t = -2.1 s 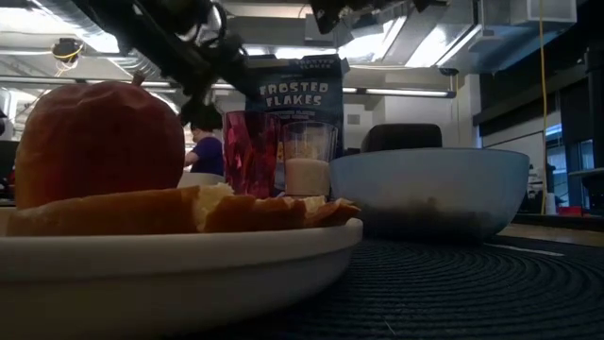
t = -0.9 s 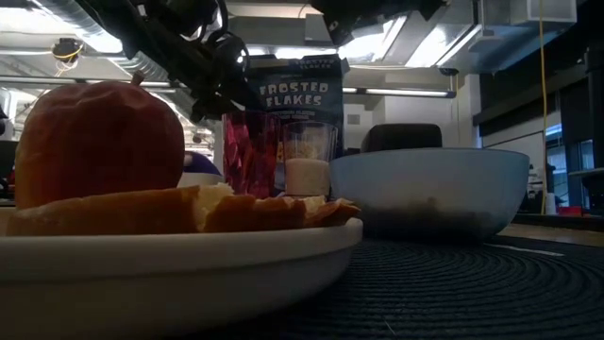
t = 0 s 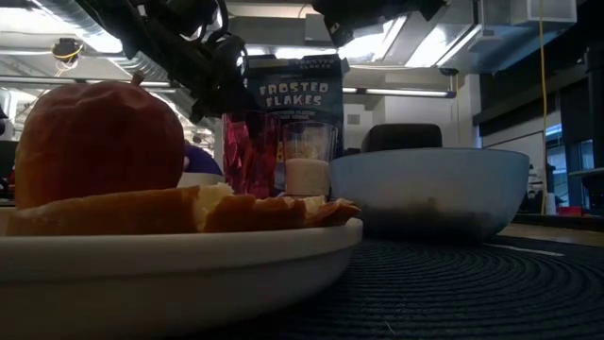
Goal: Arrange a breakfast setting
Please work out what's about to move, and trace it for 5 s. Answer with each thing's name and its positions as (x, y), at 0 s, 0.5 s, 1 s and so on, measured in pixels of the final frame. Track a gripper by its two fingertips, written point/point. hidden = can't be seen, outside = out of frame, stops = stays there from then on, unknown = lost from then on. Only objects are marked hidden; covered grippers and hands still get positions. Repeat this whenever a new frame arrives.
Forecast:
wooden stick with yellow end: hidden hidden hidden hidden (261, 83) (261, 39) (279, 58) (290, 100) (297, 143) (302, 178) (300, 178)
robot's left gripper: (254, 120)/(260, 112) (256, 118)/(258, 114) (257, 116)/(257, 116) (260, 77)/(260, 77) (260, 33)/(260, 32) outside (287, 12)/(287, 12) (272, 81)/(272, 81) (294, 124)/(294, 124) (294, 135)/(295, 133) (294, 137)/(300, 123)
robot's right gripper: outside outside outside/(314, 1) outside/(314, 1) outside/(312, 5) (313, 1)/(310, 8) (319, 22)/(317, 28) (337, 20)/(335, 25) (341, 18)/(339, 23) stops

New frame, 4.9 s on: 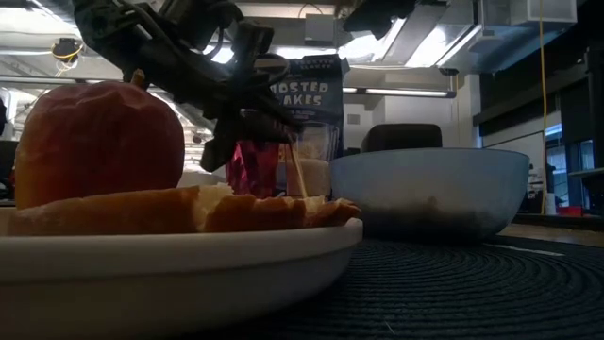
robot's left gripper: (293, 139)/(297, 128) (295, 138)/(303, 115) (304, 122)/(313, 87) (305, 72)/(309, 35) outside outside outside outside outside (160, 45)/(153, 16) (163, 67)/(159, 39)
robot's right gripper: (345, 17)/(342, 22) (345, 15)/(342, 21) (345, 15)/(342, 20) (345, 5)/(342, 11) outside outside outside outside outside outside (486, 22)/(486, 28)

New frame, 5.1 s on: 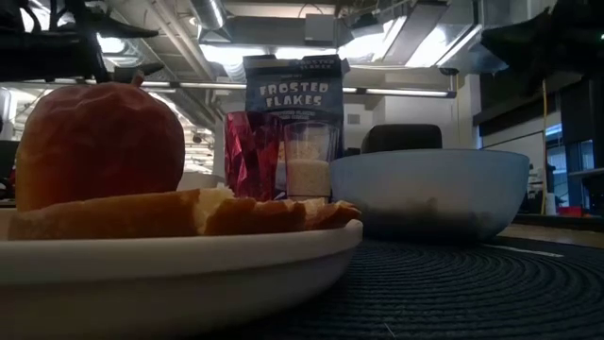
robot's left gripper: (164, 65)/(159, 37) (153, 63)/(152, 62) (153, 88)/(153, 88) stops
robot's right gripper: (481, 26)/(479, 32) (469, 46)/(468, 47) (472, 81)/(471, 83) (475, 82)/(473, 84) (467, 97)/(467, 97) stops

